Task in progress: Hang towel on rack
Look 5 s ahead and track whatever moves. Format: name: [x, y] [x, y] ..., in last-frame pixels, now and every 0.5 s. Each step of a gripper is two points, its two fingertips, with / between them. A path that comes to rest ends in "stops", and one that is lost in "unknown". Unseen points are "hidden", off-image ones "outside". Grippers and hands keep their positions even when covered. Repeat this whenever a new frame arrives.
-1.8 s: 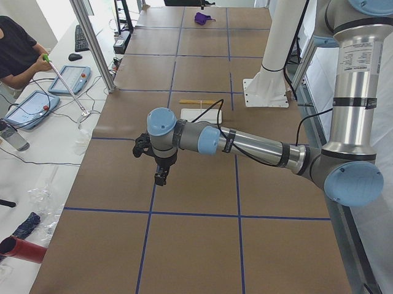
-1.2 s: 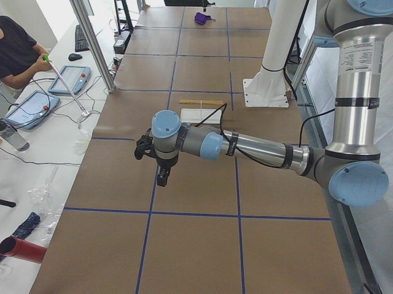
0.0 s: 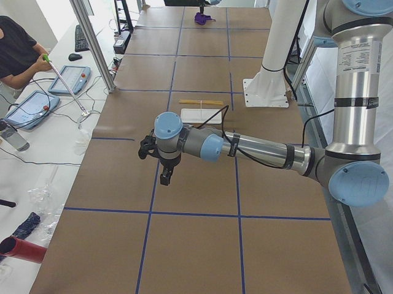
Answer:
purple towel: [202, 18] [202, 18] [202, 18] [201, 17] [201, 17] [200, 26] [199, 35] [202, 45] [206, 55] stops
robot's left gripper: [167, 182]/[175, 163] [167, 182]/[175, 163] [167, 182]/[175, 164] [168, 181]/[175, 162] [170, 169]/[178, 150] [173, 150]/[179, 131] [180, 118]/[180, 100] [188, 88]/[183, 74] [192, 74]/[184, 62] [194, 70]/[186, 59] [198, 69]/[190, 59]
robot's right gripper: [204, 17]/[204, 12] [203, 16]/[204, 12] [203, 16]/[203, 14] [201, 13]/[201, 13] [201, 3]/[201, 3] [201, 2]/[201, 2] [199, 11]/[199, 11] [204, 25]/[204, 25] [207, 32]/[207, 32] stops

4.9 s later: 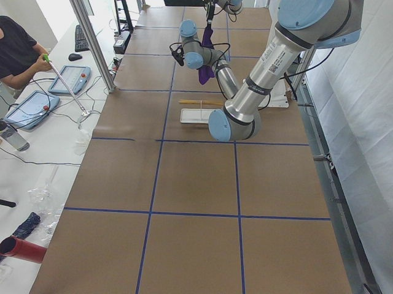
purple towel: [206, 58] [206, 58] [206, 57] [206, 57] [206, 56] [205, 56] [204, 57] [199, 61] [192, 70] [193, 83] [196, 93]
robot's left gripper: [198, 69]/[189, 59] [201, 70]/[193, 60] [204, 70]/[197, 62] [205, 74]/[198, 66] [206, 75]/[198, 67] [205, 74]/[200, 68] [203, 70]/[202, 70] [195, 70]/[195, 70] [187, 70]/[186, 69] [186, 80]/[185, 79] [191, 93]/[191, 92]
robot's right gripper: [209, 30]/[209, 31] [209, 29]/[209, 29] [209, 29]/[209, 29] [207, 27]/[207, 27] [206, 26]/[206, 26] [205, 26]/[205, 26] [206, 25]/[206, 25] [206, 24]/[205, 26] [207, 21]/[205, 24] [203, 20]/[202, 22] [201, 20]/[201, 22]

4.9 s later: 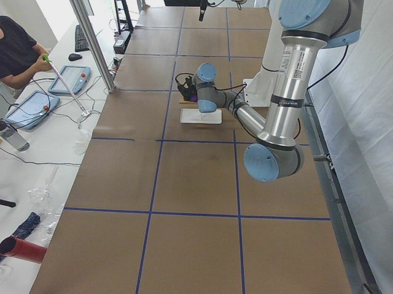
purple towel: [196, 92] [196, 97] hidden hidden hidden hidden [192, 103] stops
robot's left gripper: [191, 91]/[191, 91] [193, 100]/[193, 99] [193, 104]/[193, 103] [191, 106]/[190, 106] [191, 106]/[188, 102] [193, 110]/[186, 100] [185, 124]/[180, 109] [177, 147]/[177, 130] [164, 174]/[172, 158] [170, 191]/[179, 172] [179, 196]/[187, 177]
robot's right gripper: [201, 20]/[201, 22] [201, 20]/[201, 22] [200, 20]/[200, 22] [200, 20]/[200, 21] [200, 19]/[200, 21] [200, 19]/[200, 21] [196, 20]/[197, 20] [194, 20]/[193, 16] [195, 8]/[193, 3] [201, 3]/outside [202, 3]/outside

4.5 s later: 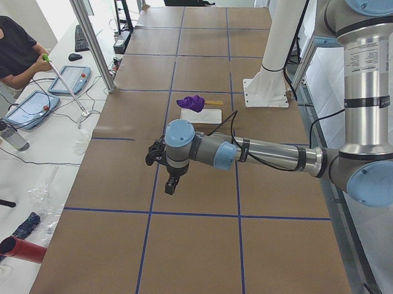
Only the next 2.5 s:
robot's left gripper: [172, 191]/[180, 172] [178, 196]/[186, 176] [173, 191]/[182, 172] [175, 196]/[184, 176] stops

